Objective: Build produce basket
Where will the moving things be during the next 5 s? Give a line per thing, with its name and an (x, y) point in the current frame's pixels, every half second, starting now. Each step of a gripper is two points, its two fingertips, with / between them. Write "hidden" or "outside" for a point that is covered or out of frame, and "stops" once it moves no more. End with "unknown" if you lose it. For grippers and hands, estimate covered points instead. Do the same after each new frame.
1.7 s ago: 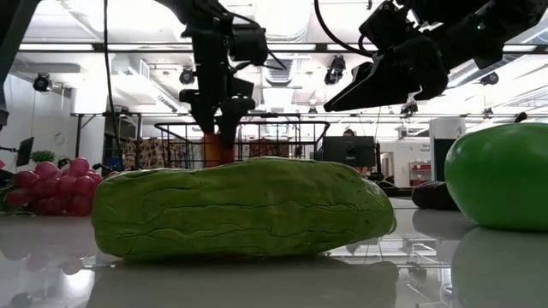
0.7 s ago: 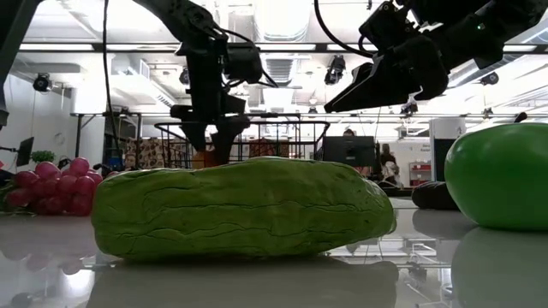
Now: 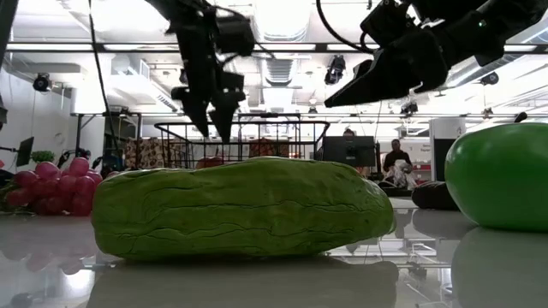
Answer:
green apple: (512, 176) (512, 176) (512, 176) (512, 176) (512, 176) (512, 176) (499, 167) (484, 155) (420, 118) (303, 62) (248, 70)
robot's left gripper: (205, 135)/(223, 140) (245, 61)/(250, 54) (259, 17)/(255, 2) (261, 12)/outside (263, 9)/outside (266, 2)/outside (267, 0)/outside (264, 4)/outside (239, 1)/outside outside (198, 1)/outside
robot's right gripper: (332, 101)/(326, 103) (337, 54)/(328, 68) (433, 12)/(403, 46) (530, 36)/(484, 68) outside/(491, 81) outside/(498, 96) outside/(497, 149) outside/(507, 161) (457, 102)/(421, 122) (303, 15)/(302, 41) (241, 59)/(254, 70)

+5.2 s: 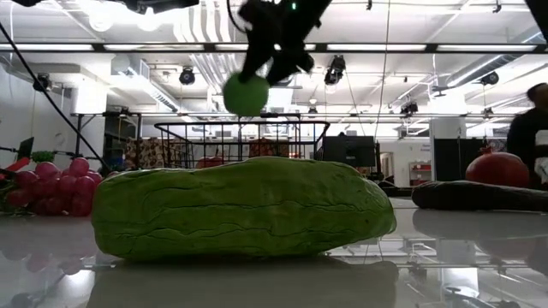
green apple: (246, 94) (276, 141) (282, 163) (284, 166) (289, 177) hidden hidden hidden hidden hidden hidden
robot's left gripper: outside (196, 0)/outside (196, 1)/outside (196, 1)/outside (196, 1)/outside (196, 2)/outside (196, 3)/outside (203, 5)/outside (209, 7)/outside (179, 52)/(164, 12) (72, 93)/(45, 44)
robot's right gripper: (244, 83)/(260, 91) (271, 133)/(287, 134) (276, 155)/(292, 154) (280, 159)/(295, 157) (281, 160)/(298, 157) (271, 141)/(288, 141) (253, 86)/(267, 88) (241, 77)/(247, 84) (254, 74)/(248, 82) (281, 57)/(268, 68) (289, 68)/(273, 76)

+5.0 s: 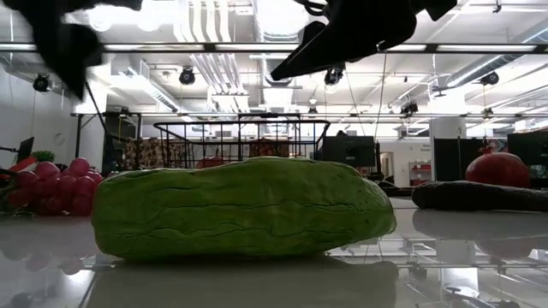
red bell pepper: hidden hidden hidden hidden hidden hidden (17, 14) (131, 41) (200, 74) (203, 113) (205, 152)
robot's left gripper: (72, 93)/(45, 44) outside outside outside outside outside (28, 1)/outside (162, 28)/outside (214, 77)/(209, 67) (215, 132)/(209, 130) (210, 153)/(203, 151)
robot's right gripper: (289, 68)/(273, 76) (292, 72)/(275, 78) (294, 74)/(278, 83) (294, 74)/(278, 83) (294, 74)/(278, 83) (296, 76)/(279, 85) (295, 81)/(276, 87) (314, 71)/(291, 79) (340, 53)/(315, 66) stops

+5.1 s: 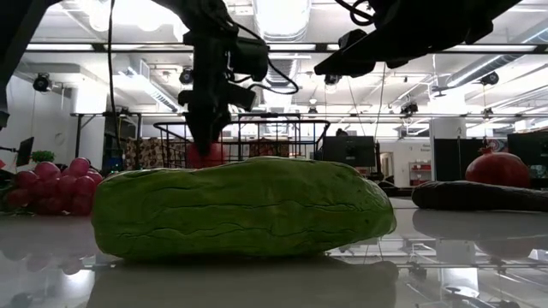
red bell pepper: (205, 160) (205, 170) (213, 182) stops
light green bitter gourd: (241, 210) (241, 210) (241, 210) (241, 210) (241, 210) (241, 210) (241, 210) (241, 210) (241, 210) (247, 163) (256, 86)
robot's left gripper: (207, 156)/(200, 154) (207, 158)/(197, 156) (209, 144)/(200, 142) (228, 126)/(231, 123) (233, 111)/(238, 107) (255, 39)/(255, 31) (246, 24)/(244, 14) (226, 9)/outside (219, 6)/outside (220, 10)/(216, 2) outside
robot's right gripper: (342, 56)/(316, 69) (342, 57)/(317, 69) (343, 59)/(318, 72) (343, 59)/(318, 72) (344, 60)/(319, 75) (346, 36)/(321, 65) (318, 15)/(297, 51) (312, 84)/(275, 124) (301, 132)/(264, 174) (320, 236)/(276, 240) (318, 170)/(300, 182)

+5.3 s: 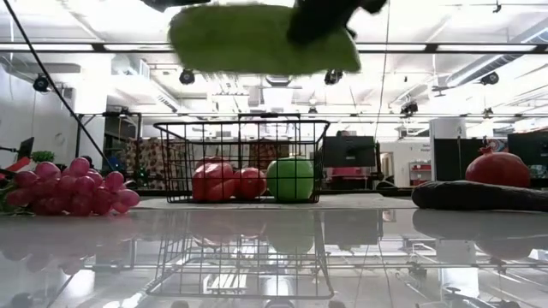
light green bitter gourd: (261, 40) (266, 72) (266, 107) (269, 139) (272, 167) (272, 177) stops
robot's right gripper: (295, 48)/(286, 72) (278, 63)/(279, 70) (270, 117)/(272, 117) (272, 148)/(274, 146) (276, 158)/(278, 152) (276, 157)/(279, 151) (260, 124)/(263, 120) (269, 85)/(269, 86) (323, 90)/(323, 90) (381, 123)/(373, 127) (455, 182)/(439, 173)

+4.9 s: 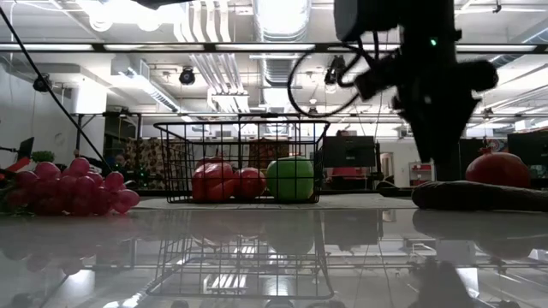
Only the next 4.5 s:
dark cucumber: (490, 197) (489, 197) (485, 192) (440, 151) (292, 56) (256, 79) (248, 124) (249, 148) (250, 171) (251, 172)
robot's right gripper: (442, 171)/(427, 165) (480, 210)/(463, 196) (476, 210)/(468, 204) (430, 168)/(425, 170) (274, 28)/(273, 37) (247, 65)/(253, 69) (241, 112)/(248, 114) (241, 125)/(251, 127) (239, 125)/(252, 128) (245, 98)/(257, 101)

